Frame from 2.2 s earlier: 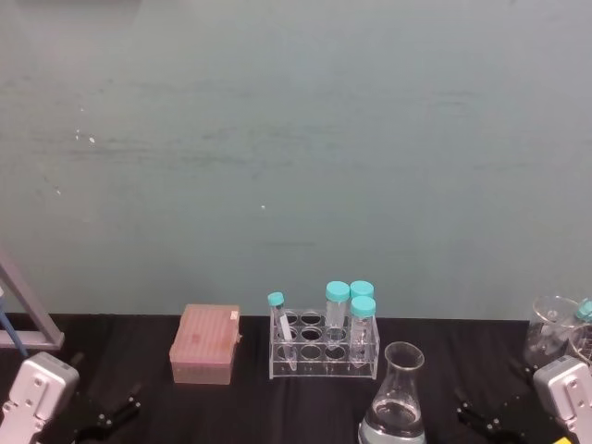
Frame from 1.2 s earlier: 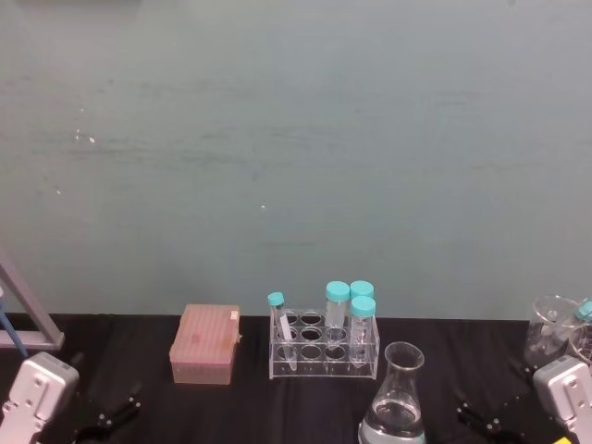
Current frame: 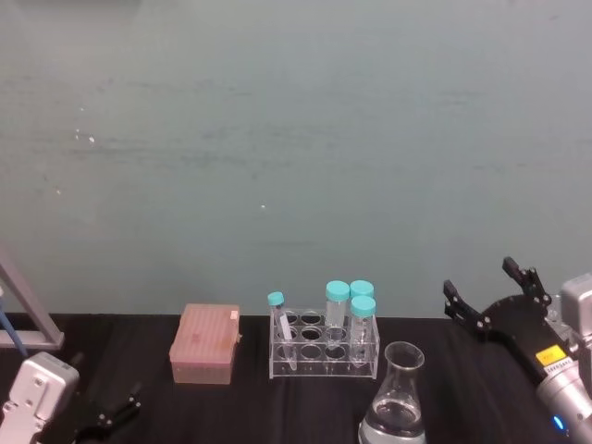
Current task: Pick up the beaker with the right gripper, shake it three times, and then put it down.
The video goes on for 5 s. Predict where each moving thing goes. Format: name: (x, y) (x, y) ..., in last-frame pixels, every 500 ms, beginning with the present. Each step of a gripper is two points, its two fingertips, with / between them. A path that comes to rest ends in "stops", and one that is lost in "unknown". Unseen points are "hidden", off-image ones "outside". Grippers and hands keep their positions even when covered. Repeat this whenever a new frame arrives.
robot's right gripper: (447, 285)/(503, 262) (405, 327)/(456, 298) (405, 383)/(454, 356) (391, 393)/(439, 368) (376, 386)/(423, 364) (373, 379)/(422, 358) (371, 381)/(419, 360) (375, 383)/(423, 361) (375, 383)/(423, 361) (372, 378)/(420, 357) (370, 377)/(419, 356)

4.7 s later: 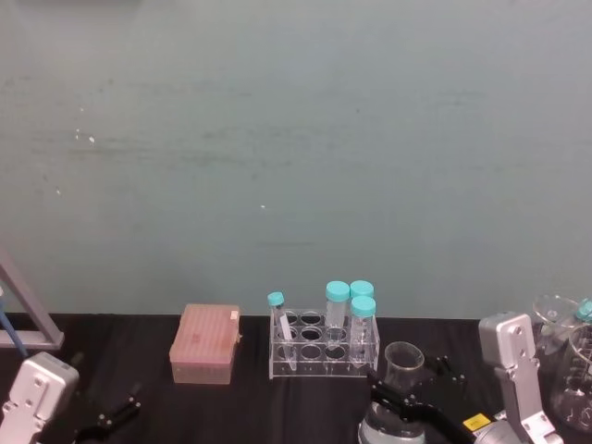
glass conical flask with liquid: (394, 403) (394, 403) (397, 402) (399, 401) (405, 394) (408, 383) (403, 378) (401, 376) (426, 361) (464, 336) (475, 330)
robot's right gripper: (371, 377)/(420, 356) (370, 377)/(419, 356) (377, 373)/(412, 358) (383, 370)/(406, 361) (391, 357)/(414, 347) (398, 345)/(420, 341) (413, 326)/(428, 336) (418, 326)/(431, 339) (424, 319)/(445, 318) (447, 305)/(471, 289) (444, 316)/(463, 295)

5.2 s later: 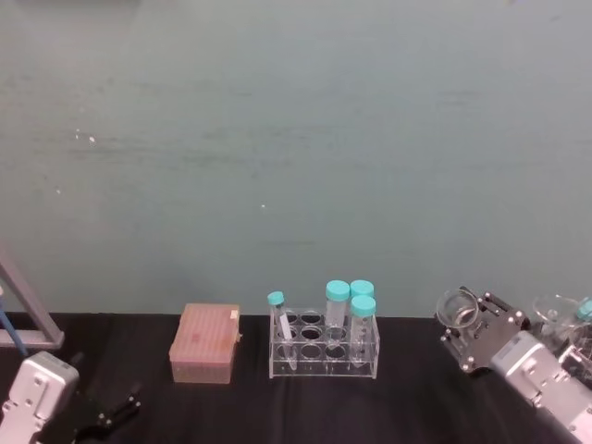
glass conical flask with liquid: (475, 329) (441, 364) (428, 380) (428, 380) (429, 380) (429, 380) (415, 378) (405, 376) (421, 373) (466, 346) (467, 345)
robot's right gripper: (443, 315)/(463, 294) (421, 332)/(443, 320) (415, 340)/(436, 331) (415, 341)/(436, 331) (415, 341)/(436, 331) (415, 341)/(436, 331) (415, 340)/(436, 331) (418, 321)/(429, 332) (424, 326)/(442, 327) (439, 323)/(458, 301) (437, 334)/(452, 309)

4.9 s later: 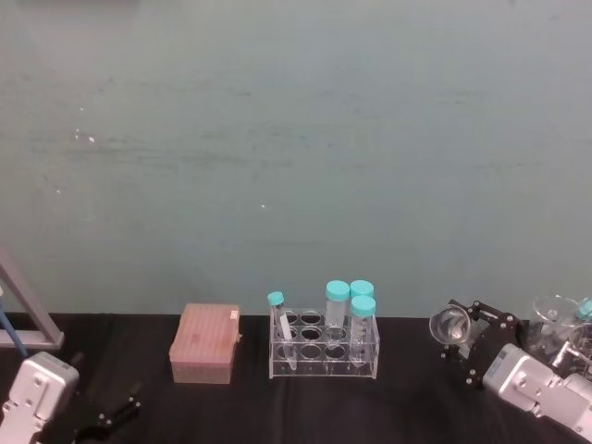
glass conical flask with liquid: (474, 340) (442, 364) (422, 384) (422, 384) (416, 380) (406, 375) (395, 370) (418, 372) (459, 356) (465, 358) (443, 375)
robot's right gripper: (439, 331)/(454, 307) (423, 327)/(443, 311) (406, 345)/(426, 332) (406, 344)/(426, 332) (406, 344)/(426, 331) (408, 318)/(423, 320) (410, 313)/(419, 325) (407, 330)/(428, 318) (427, 346)/(442, 319) (432, 350)/(445, 323) (416, 349)/(434, 326)

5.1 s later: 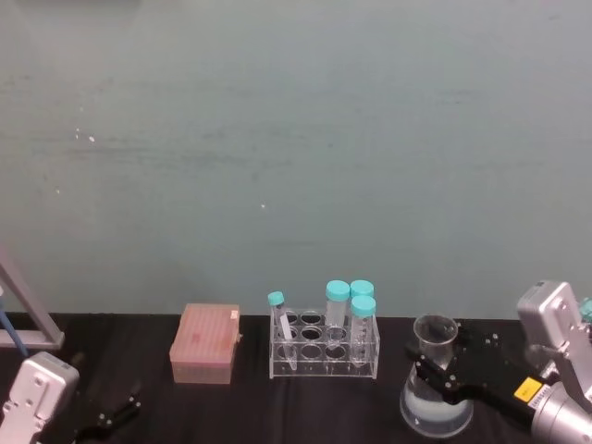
glass conical flask with liquid: (436, 381) (429, 388) (428, 388) (426, 386) (420, 382) (413, 384) (407, 391) (400, 398) stops
robot's right gripper: (412, 349)/(431, 330) (407, 357)/(426, 340) (406, 356)/(426, 339) (405, 351)/(424, 334) (403, 343)/(423, 331) (394, 351)/(413, 339) (388, 362)/(407, 349) (385, 366)/(403, 354) stops

